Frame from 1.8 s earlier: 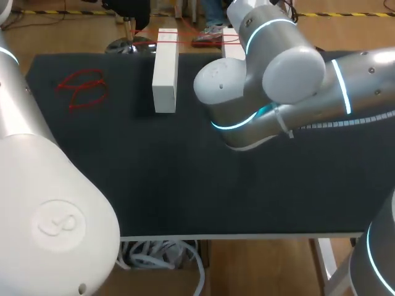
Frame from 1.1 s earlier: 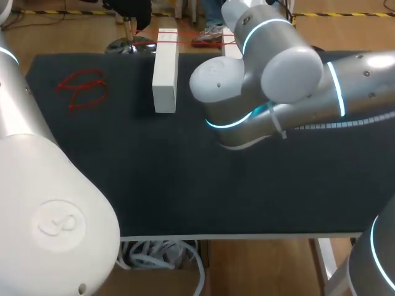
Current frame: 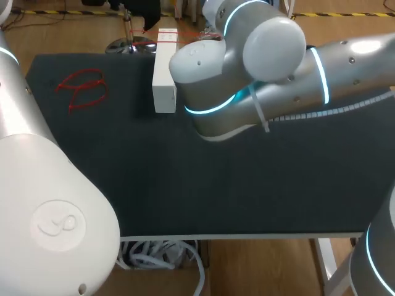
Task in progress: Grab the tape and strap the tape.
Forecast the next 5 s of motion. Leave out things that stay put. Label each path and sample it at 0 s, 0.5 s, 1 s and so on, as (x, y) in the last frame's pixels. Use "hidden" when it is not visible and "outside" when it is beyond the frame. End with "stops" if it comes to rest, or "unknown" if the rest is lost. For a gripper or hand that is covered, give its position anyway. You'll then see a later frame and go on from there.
red string tie: (199, 34) (194, 33) (189, 32) (186, 32) (184, 32) (182, 31) hidden hidden hidden hidden hidden
robot's right gripper: (226, 0) (218, 1) (211, 3) (208, 4) (205, 5) (201, 4) (202, 1) stops

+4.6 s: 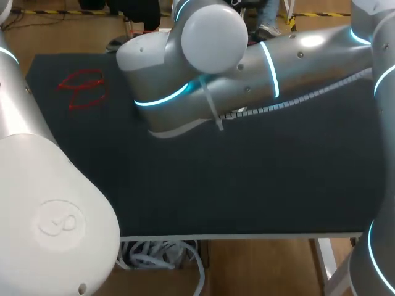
robot's right gripper: (204, 3) (204, 3) (203, 1) (200, 2) (198, 1) (202, 1) (202, 3) (199, 2) (195, 3) (192, 2) (190, 1)

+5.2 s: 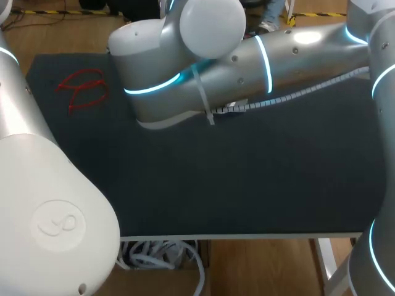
robot's right gripper: (189, 1) (188, 0) (187, 0) (188, 2) (183, 5) (191, 9) (212, 6) outside (233, 0) (229, 2) (229, 2)

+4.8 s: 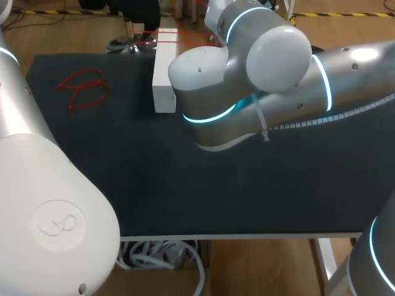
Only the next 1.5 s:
red string tie: (190, 27) (177, 30) (150, 31) (126, 57)
robot's left gripper: outside outside (131, 1) (102, 18)

